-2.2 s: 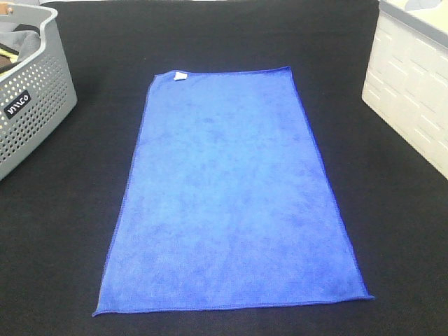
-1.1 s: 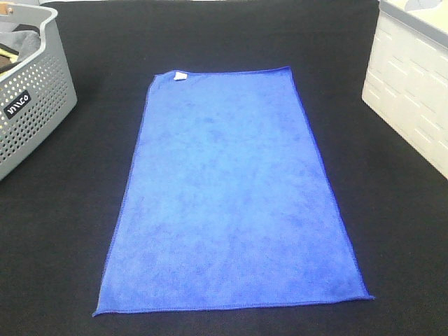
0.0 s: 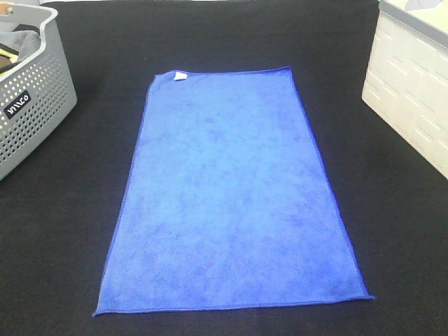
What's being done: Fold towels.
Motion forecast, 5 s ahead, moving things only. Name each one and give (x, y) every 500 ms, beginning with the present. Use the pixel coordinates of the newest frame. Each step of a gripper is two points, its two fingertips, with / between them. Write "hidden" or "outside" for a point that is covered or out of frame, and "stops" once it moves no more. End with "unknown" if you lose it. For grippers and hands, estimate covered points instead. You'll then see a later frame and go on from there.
blue towel: (228, 196) (228, 196) (228, 196) (228, 196) (228, 196) (228, 196) (228, 196) (228, 196) (228, 196) (227, 196) (221, 205)
left gripper: outside outside outside outside outside outside (80, 232)/(47, 254) (114, 244)/(82, 263) (139, 245)/(113, 262) (134, 252)/(126, 260) (102, 268)/(100, 273)
right gripper: outside outside outside outside outside outside (352, 229)/(409, 246) (327, 243)/(378, 260) (307, 248)/(346, 261) (319, 254)/(331, 260) (326, 266)/(329, 269)

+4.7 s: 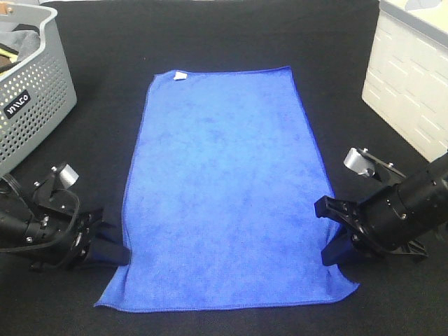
blue towel: (227, 196) (219, 209) (215, 223) (213, 223) (215, 187) (216, 152) (214, 137) (217, 128) stops
left gripper: (130, 256)/(128, 260) (93, 277)/(91, 282) (74, 306)/(71, 312) (70, 297)/(67, 303) (97, 210)/(93, 214) (123, 122)/(120, 124) (140, 84)/(137, 87) (139, 83)/(136, 86) (144, 87)/(117, 88) (145, 103)/(101, 105) (137, 134)/(93, 141)
right gripper: (323, 257)/(326, 260) (329, 274)/(331, 278) (338, 308)/(340, 313) (337, 302)/(340, 307) (314, 207)/(318, 210) (292, 111)/(296, 113) (278, 85)/(282, 86) (283, 82)/(286, 83) (277, 80)/(301, 83) (277, 84)/(315, 90) (285, 93)/(326, 103)

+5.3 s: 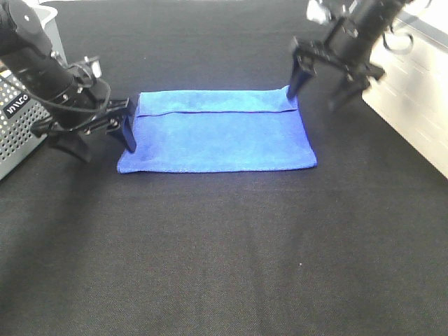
blue towel: (218, 132) (218, 132) (218, 132) (219, 132) (216, 147) (212, 164) (209, 145) (207, 133) (208, 137) stops
left gripper: (133, 150)/(88, 160) (141, 149)/(98, 161) (151, 150)/(112, 161) (150, 160)/(133, 162) (131, 182)/(125, 181) (113, 200)/(107, 199) (115, 155)/(110, 155) (123, 114)/(118, 115) (136, 123)/(116, 127) (137, 125)/(99, 132) (146, 136)/(114, 144)
right gripper: (290, 98)/(331, 110) (286, 125)/(326, 137) (282, 139)/(318, 146) (287, 152)/(302, 151) (300, 170)/(305, 167) (310, 184)/(315, 182) (302, 147)/(307, 145) (289, 120)/(294, 119) (280, 123)/(300, 123) (272, 114)/(311, 123) (272, 112)/(315, 122)

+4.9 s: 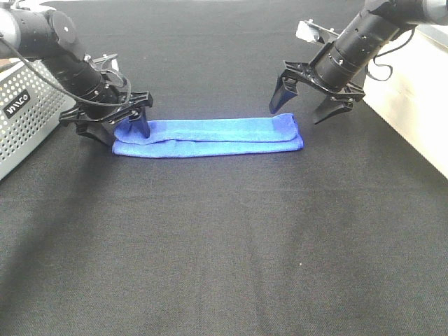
blue towel: (208, 137) (207, 136) (171, 134) (194, 122) (218, 128) (222, 130) (222, 130) (222, 131) (225, 131) stops
left gripper: (148, 136)/(112, 145) (133, 137)/(127, 137) (95, 113)/(90, 113) (162, 78)/(156, 78) (242, 97)/(229, 102) (245, 82)/(206, 99) (168, 50)/(130, 67) (150, 53)/(112, 67) (148, 56)/(110, 69) (142, 51)/(102, 62) (117, 30)/(68, 29)
right gripper: (272, 112)/(315, 123) (272, 111)/(315, 121) (272, 112)/(316, 123) (276, 99)/(320, 111) (283, 82)/(330, 93) (268, 80)/(314, 94) (192, 72)/(234, 98) (181, 94)/(220, 119) (218, 110)/(254, 131) (247, 105)/(288, 120) (280, 85)/(329, 94)

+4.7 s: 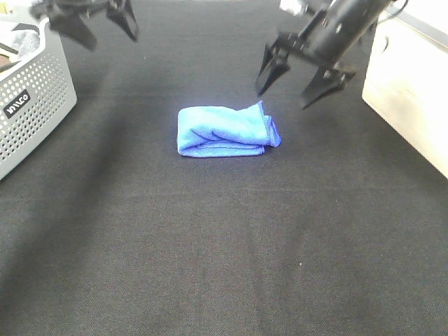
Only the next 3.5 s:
left gripper: (135, 39)/(93, 48) (103, 24)/(50, 15) outside outside outside outside outside outside
right gripper: (259, 94)/(303, 107) (295, 78)/(348, 84) outside outside outside outside outside outside

